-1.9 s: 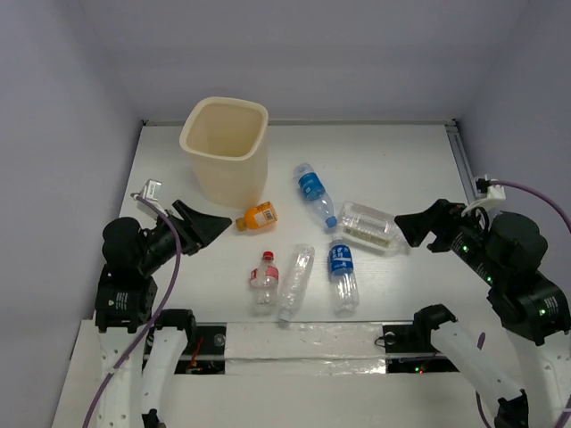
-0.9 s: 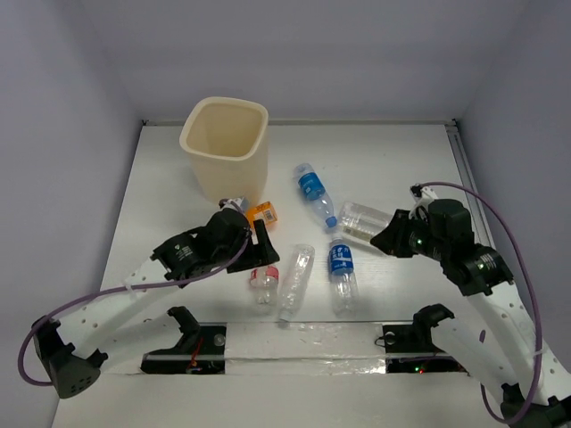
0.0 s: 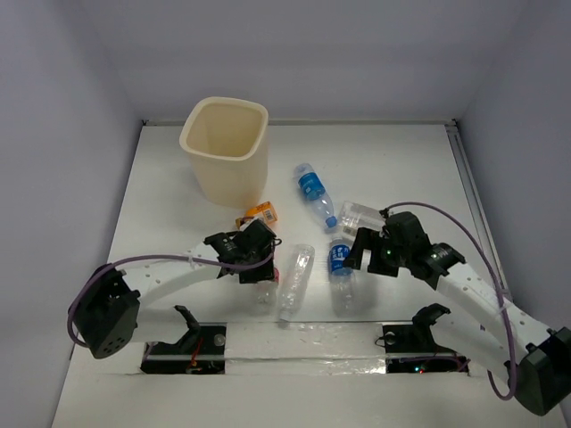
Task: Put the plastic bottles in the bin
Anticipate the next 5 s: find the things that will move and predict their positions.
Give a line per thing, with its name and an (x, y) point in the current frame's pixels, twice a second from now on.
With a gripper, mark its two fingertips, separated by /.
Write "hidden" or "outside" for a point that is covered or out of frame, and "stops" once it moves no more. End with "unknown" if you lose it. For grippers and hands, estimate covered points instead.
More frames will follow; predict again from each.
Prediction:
clear bottle with red cap and label: (267, 284) (238, 182) (221, 116) (219, 108) hidden hidden hidden hidden hidden hidden hidden
blue-label bottle with white cap: (343, 275) (345, 274) (347, 252) (328, 194) (264, 122) hidden hidden hidden hidden hidden hidden
slim clear unlabeled bottle: (296, 282) (296, 282) (296, 282) (296, 282) (296, 282) (296, 282) (294, 280) (299, 245) (250, 166) (227, 130) (240, 143)
blue-label bottle with blue cap: (315, 193) (315, 193) (315, 193) (315, 193) (315, 193) (315, 193) (315, 193) (318, 194) (315, 194) (315, 167) (295, 96)
left gripper: (253, 282)/(273, 278) (238, 191)/(247, 181) (227, 131)/(234, 120) (232, 147)/(240, 133) (260, 219)/(247, 191) (279, 257)/(280, 242) (287, 262)/(308, 266) (291, 231)/(311, 233) (238, 155)/(257, 147) (204, 111)/(227, 99) (218, 156)/(232, 139)
right gripper: (344, 265)/(369, 271) (340, 263)/(363, 268) (337, 244)/(360, 251) (316, 191)/(340, 201) (252, 119)/(275, 132) (249, 97)/(274, 114) (285, 127)/(309, 139) (307, 167)/(323, 172) (306, 180)/(323, 181) (306, 159)/(326, 161) (285, 85)/(309, 101)

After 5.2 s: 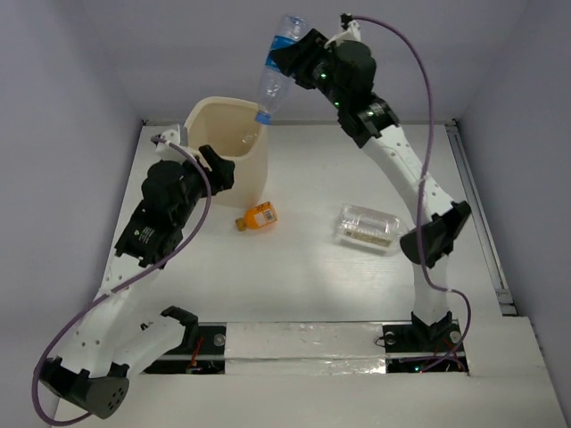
blue-label bottle with blue cap: (280, 67) (240, 116) (237, 147) (237, 145) (238, 144) (238, 144) (241, 142) stops
small orange bottle: (258, 217) (258, 217) (258, 217) (263, 220) (269, 197) (230, 78) (217, 101) (222, 143) (222, 143) (222, 143) hidden
large clear bottle with pale label: (373, 229) (373, 229) (373, 229) (373, 229) (373, 229) (373, 229) (372, 227) (371, 224) (346, 209) (350, 210) (349, 233)
left gripper: (229, 186)/(234, 164) (236, 225)/(255, 223) (255, 225)/(274, 229) (259, 225)/(277, 231) (262, 209)/(276, 209) (234, 115)/(244, 91) (220, 108)/(230, 88) (222, 116)/(235, 100) (231, 125)/(244, 107) (235, 140)/(247, 122) (230, 154)/(243, 136)
right gripper: (271, 55)/(295, 78) (242, 85)/(268, 108) (289, 107)/(319, 133) (326, 199)/(356, 214) (346, 220)/(368, 223) (359, 215)/(378, 212) (351, 216)/(374, 212) (342, 219)/(370, 214) (315, 182)/(342, 189) (330, 198)/(352, 190) (332, 221)/(356, 215)

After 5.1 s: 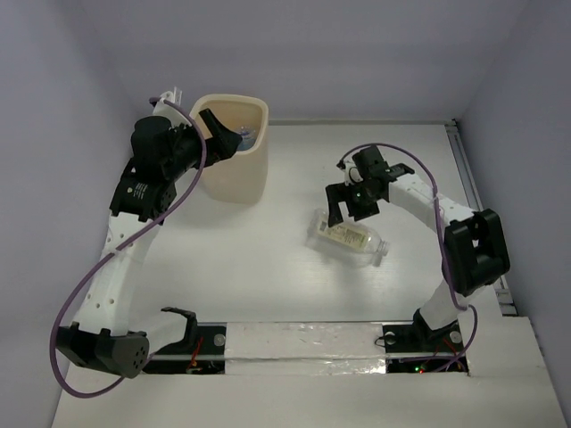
large clear bottle with pale label: (349, 238) (347, 237) (349, 234) (352, 231) (346, 212) (304, 122) (246, 76) (230, 93) (232, 94) (234, 106) (227, 124)
left gripper: (229, 157)/(242, 138) (232, 160)/(244, 141) (231, 162)/(243, 143) (229, 166)/(242, 147) (214, 176)/(228, 148) (187, 187)/(206, 142) (183, 195)/(205, 149) (184, 197)/(204, 153) (182, 197)/(199, 153) (179, 202)/(194, 156) (179, 202)/(195, 156)
right gripper: (333, 226)/(357, 219) (332, 226)/(356, 221) (336, 228)/(356, 219) (335, 228)/(352, 216) (323, 206)/(344, 197) (292, 109)/(321, 122) (243, 61)/(271, 88) (222, 78)/(249, 103) (219, 78)/(248, 102) (219, 82)/(248, 107) (215, 78)/(243, 105)

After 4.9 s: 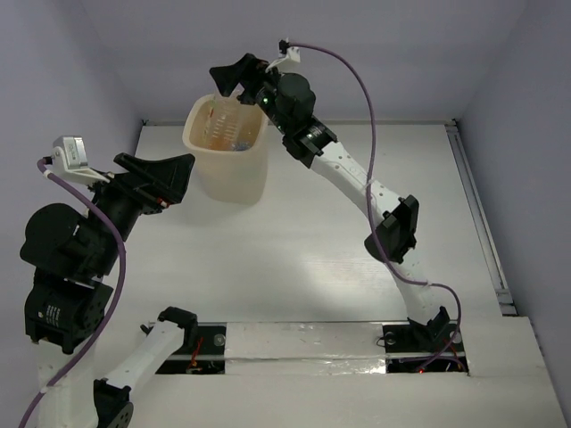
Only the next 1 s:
right gripper: (211, 70)/(239, 99) (263, 105)/(290, 124) (384, 154)/(413, 158)

